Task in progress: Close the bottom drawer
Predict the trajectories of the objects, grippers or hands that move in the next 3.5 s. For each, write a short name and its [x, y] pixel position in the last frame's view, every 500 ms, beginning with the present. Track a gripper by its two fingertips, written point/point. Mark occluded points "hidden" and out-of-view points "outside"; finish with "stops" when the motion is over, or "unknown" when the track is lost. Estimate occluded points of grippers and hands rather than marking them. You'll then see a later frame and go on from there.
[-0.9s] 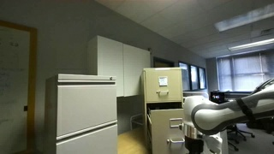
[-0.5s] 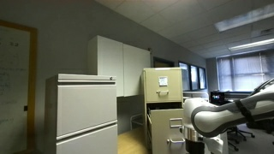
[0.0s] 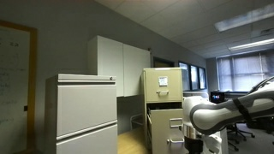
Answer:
beige filing cabinet drawer: [172, 130] [172, 130] [172, 130] [172, 130] [170, 126] [168, 122] [166, 120] [166, 119]
gripper: outside outside [173, 142]/[171, 144] [168, 123]/[168, 123] [166, 117]/[166, 117] [163, 113]/[163, 113] [162, 111]/[162, 111] [164, 110]/[164, 110]

